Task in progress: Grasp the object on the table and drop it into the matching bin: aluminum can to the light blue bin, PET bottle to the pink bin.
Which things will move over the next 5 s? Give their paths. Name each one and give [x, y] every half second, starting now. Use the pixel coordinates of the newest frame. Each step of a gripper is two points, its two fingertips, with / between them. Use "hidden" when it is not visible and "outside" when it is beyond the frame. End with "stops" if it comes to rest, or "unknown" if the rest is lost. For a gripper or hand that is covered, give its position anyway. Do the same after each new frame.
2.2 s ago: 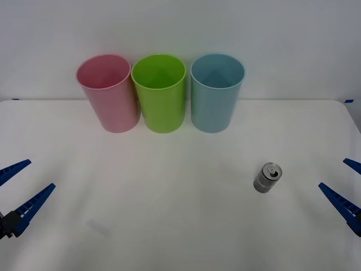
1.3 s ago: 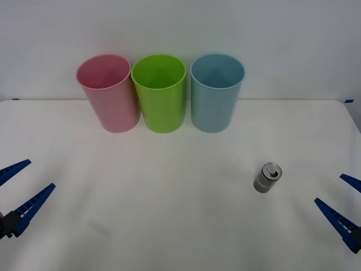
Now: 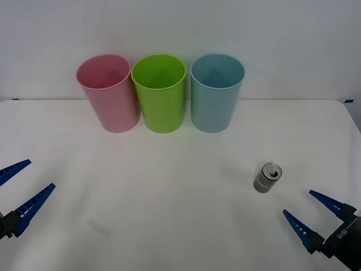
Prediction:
silver aluminum can: [267, 178] [267, 178] [267, 178] [267, 178] [267, 177] [265, 176] [266, 165] [270, 149] [275, 132] [272, 103] [262, 76]
robot's right gripper: [287, 211]/[311, 193] [270, 197]/[295, 182] [257, 184]/[284, 172] [248, 178]/[275, 166] [245, 175]/[272, 164] [253, 172]/[264, 167] [254, 167]/[256, 166] [259, 152]/[261, 152] [263, 128]/[265, 127] [263, 94]/[265, 93] [252, 65]/[254, 64]

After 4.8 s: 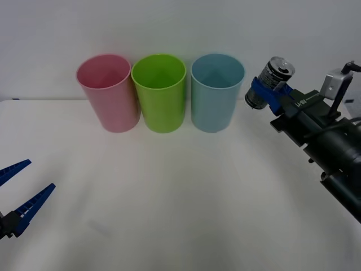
silver aluminum can: [270, 83] [250, 67] [233, 51] [226, 42] [224, 42] hidden hidden hidden hidden hidden hidden
robot's right gripper: [258, 74]/[260, 74] [242, 54]/[244, 54] [224, 44]/[226, 43] [218, 35]/[220, 35] [216, 35]/[219, 35] [205, 37]/[233, 34] [215, 50]/[246, 43] [231, 74]/[263, 63] [252, 110]/[283, 96] [273, 149]/[303, 127] [300, 191]/[328, 167]

